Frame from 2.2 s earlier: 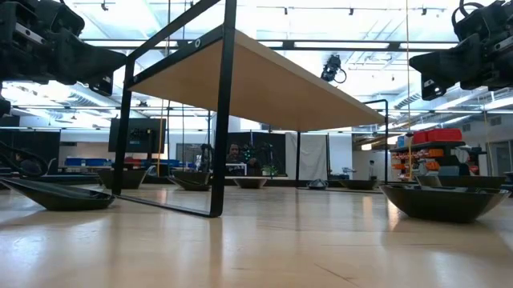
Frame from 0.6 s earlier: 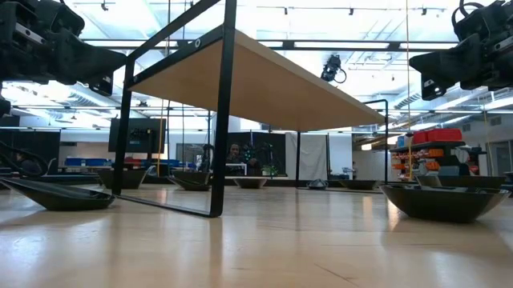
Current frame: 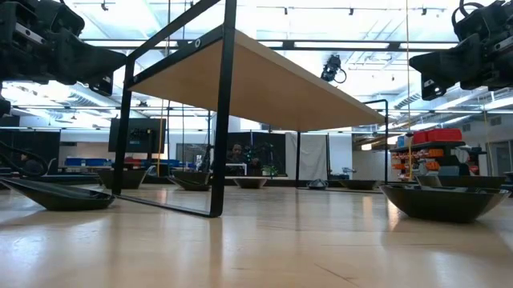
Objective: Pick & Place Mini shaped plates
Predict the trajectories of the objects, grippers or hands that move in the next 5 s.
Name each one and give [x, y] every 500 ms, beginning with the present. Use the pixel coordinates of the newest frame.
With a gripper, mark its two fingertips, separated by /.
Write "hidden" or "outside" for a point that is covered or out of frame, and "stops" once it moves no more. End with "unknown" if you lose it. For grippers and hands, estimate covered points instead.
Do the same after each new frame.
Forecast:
robot's left gripper: [123, 59]/[121, 58] [123, 59]/[121, 58] [123, 59]/[121, 58] [124, 59]/[121, 58] [124, 59]/[121, 58] [123, 59]/[121, 58] [123, 59]/[121, 58] [123, 59]/[121, 58] [123, 59]/[121, 58] [123, 59]/[121, 58] [115, 1]/outside
robot's right gripper: [412, 60]/[412, 60] [412, 60]/[412, 60] [412, 60]/[412, 60] [412, 60]/[412, 60] [412, 60]/[412, 60] [412, 60]/[412, 60] [412, 60]/[412, 60] [412, 57]/[412, 57] outside outside outside

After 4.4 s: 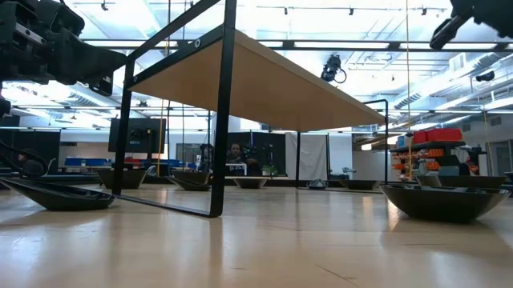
robot's left gripper: [123, 59]/[121, 58] [121, 17]/[118, 15] outside outside outside outside stops
robot's right gripper: outside outside outside outside outside outside outside outside outside [458, 2]/[458, 2] [468, 37]/[467, 38]

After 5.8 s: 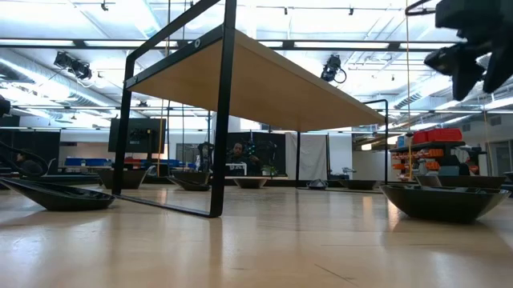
black square mini plate: [460, 187] [460, 187] [460, 187] [460, 187] [460, 187] [460, 187] [460, 187] [461, 187] [468, 188] [463, 170] [443, 113]
robot's right gripper: [486, 94]/[456, 101] [471, 117]/[447, 124] [465, 129]/[447, 134] [496, 123]/[471, 129] [488, 156]/[467, 153] [478, 177]/[458, 168] [474, 193]/[455, 181] [476, 197]/[465, 189] [471, 195]/[470, 195] [466, 178]/[466, 178] [441, 88]/[441, 88]

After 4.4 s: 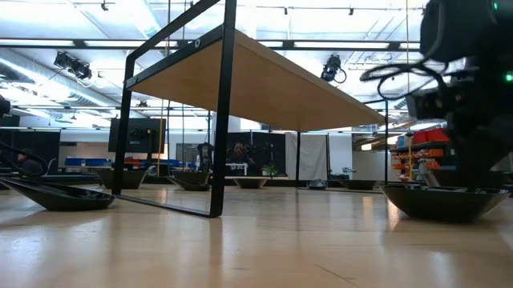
black square mini plate: [467, 184] [450, 116] [412, 100] [374, 84] [336, 68] [332, 88] hidden hidden hidden hidden hidden
robot's right gripper: [465, 188]/[465, 188] [446, 107]/[446, 107] [418, 32]/[418, 32] [375, 41]/[375, 41] [350, 70]/[350, 70] [345, 95]/[345, 95] [347, 102]/[347, 102] [343, 104]/[343, 104] [342, 106]/[342, 106] [343, 107]/[339, 106] [346, 108]/[335, 105]

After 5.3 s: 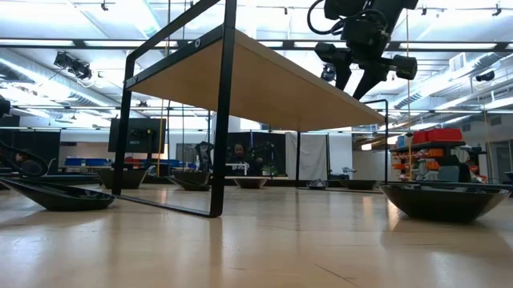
robot's right gripper: [348, 106]/[333, 101] [361, 79]/[345, 74] [371, 72]/[362, 68] [376, 72]/[377, 67] [384, 77]/[393, 74] [396, 100]/[406, 98] [401, 112]/[413, 110] [403, 112]/[414, 110] [393, 129]/[406, 127] [383, 150]/[398, 151] [377, 157]/[393, 162]

